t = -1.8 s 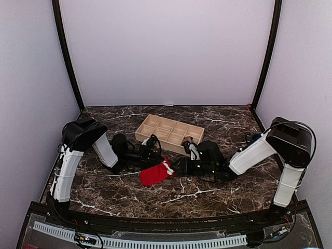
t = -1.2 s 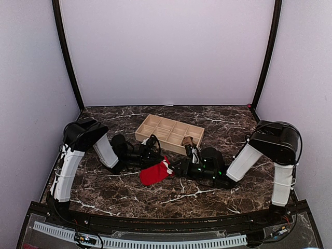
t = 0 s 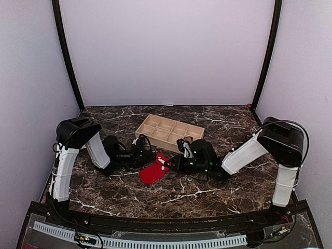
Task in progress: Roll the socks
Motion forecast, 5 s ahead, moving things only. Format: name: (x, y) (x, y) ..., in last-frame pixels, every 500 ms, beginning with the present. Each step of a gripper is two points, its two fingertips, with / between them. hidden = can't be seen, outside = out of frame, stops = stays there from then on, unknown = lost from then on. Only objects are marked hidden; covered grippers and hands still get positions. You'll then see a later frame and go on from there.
red sock: (155, 170) (152, 172) (150, 175) (150, 177) (151, 177) (152, 172) (153, 172) (155, 172) (157, 170) (159, 166) (158, 166)
robot's left gripper: (155, 158)/(155, 156) (151, 158)/(151, 155) (148, 164)/(150, 158) (147, 166)/(152, 155) (151, 169)/(157, 157) (156, 167)/(160, 159) (161, 166)/(161, 166) (160, 166)/(161, 165) (161, 162)/(161, 161) (160, 159)/(160, 158) (160, 159)/(160, 158)
robot's right gripper: (165, 164)/(166, 164) (165, 165)/(165, 165) (163, 171)/(163, 170) (163, 172)/(163, 172) (160, 174)/(160, 174) (159, 174)/(160, 174) (161, 176)/(162, 175) (166, 179)/(173, 175) (167, 180)/(175, 176) (169, 166)/(176, 166) (165, 166)/(172, 168)

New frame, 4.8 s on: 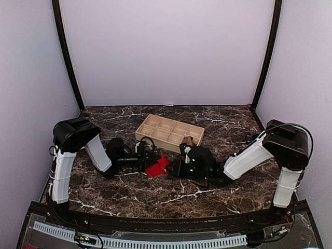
red sock: (158, 166) (158, 165) (158, 165) (157, 165) (156, 165) (156, 164) (155, 164) (154, 163) (157, 173) (155, 179) (151, 180)
robot's left gripper: (160, 159)/(160, 158) (160, 159)/(160, 159) (159, 159)/(159, 159) (159, 159)/(159, 158) (158, 157)/(158, 157) (158, 157)/(158, 157) (152, 157)/(152, 154) (147, 159)/(147, 156) (145, 163)/(146, 160) (145, 169)/(147, 165) (149, 174)/(152, 170)
robot's right gripper: (166, 167)/(173, 169) (164, 166)/(171, 168) (166, 164)/(173, 167) (160, 162)/(166, 165) (160, 164)/(166, 167) (157, 168)/(160, 169) (159, 163)/(160, 164) (162, 162)/(163, 162) (166, 179)/(167, 178) (168, 176)/(169, 176) (162, 179)/(163, 178)

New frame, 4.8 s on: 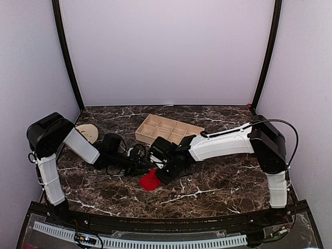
red sock: (151, 179) (150, 183) (149, 182) (148, 182) (147, 180) (147, 179) (146, 178) (146, 177) (146, 176) (146, 175) (147, 173)
robot's left gripper: (149, 171)/(151, 167) (144, 180)/(146, 176) (142, 180)/(144, 176) (142, 178)/(144, 173) (143, 177)/(144, 172) (141, 177)/(143, 169) (141, 180)/(145, 170) (145, 178)/(148, 166) (147, 173)/(150, 160) (149, 171)/(151, 160) (150, 172)/(152, 159)
robot's right gripper: (162, 179)/(163, 178) (159, 179)/(164, 176) (157, 179)/(163, 175) (153, 179)/(159, 173) (154, 178)/(156, 177) (154, 177)/(155, 177) (154, 176)/(155, 175) (154, 176)/(155, 175) (154, 176)/(155, 175) (154, 176)/(155, 175) (157, 176)/(158, 175)

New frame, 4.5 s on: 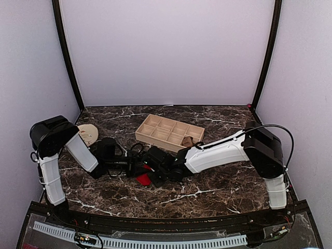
red sock: (146, 175) (147, 173) (149, 171) (150, 170) (151, 169) (152, 168) (154, 166) (156, 165) (156, 163) stops
robot's left gripper: (150, 170)/(151, 160) (150, 172)/(152, 159) (153, 169)/(155, 159) (154, 166)/(154, 164) (153, 165)/(153, 163) (153, 165)/(153, 163) (155, 163)/(155, 161) (156, 162)/(156, 160) stops
robot's right gripper: (154, 175)/(155, 175) (157, 176)/(158, 175) (156, 174)/(156, 173) (156, 173)/(156, 172) (159, 175)/(166, 169) (160, 171)/(168, 166) (157, 162)/(166, 158) (156, 159)/(165, 157) (157, 164)/(165, 162) (155, 166)/(162, 165) (157, 165)/(160, 165)

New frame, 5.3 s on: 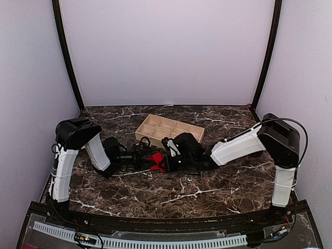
red sock: (157, 162) (158, 159) (161, 170) (155, 183) (151, 194) (146, 189) (147, 188) (148, 186) stops
robot's left gripper: (156, 164)/(155, 152) (150, 163)/(150, 145) (138, 162)/(148, 150) (124, 170)/(138, 165) (125, 172)/(138, 171) (130, 174)/(142, 176) (133, 182)/(145, 188) (134, 180)/(149, 188) (131, 177)/(147, 186) (142, 178)/(154, 184) (144, 186)/(149, 187)
robot's right gripper: (160, 165)/(161, 165) (161, 162)/(163, 162) (166, 173)/(167, 173) (156, 179)/(157, 179) (153, 193)/(153, 193) (152, 188)/(152, 188) (153, 188)/(154, 188) (151, 186)/(153, 185) (151, 184)/(154, 183) stops

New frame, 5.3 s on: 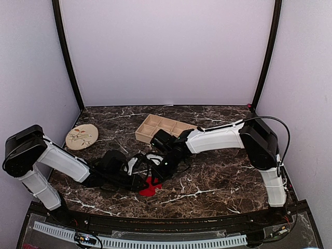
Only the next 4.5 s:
robot's left gripper: (146, 188)/(147, 188) (146, 188)/(146, 188) (145, 190)/(146, 190) (145, 190)/(146, 191) (144, 190)/(144, 190) (143, 190)/(144, 190) (138, 191)/(142, 190) (136, 189)/(142, 184) (138, 190)/(144, 181) (139, 190)/(147, 177)

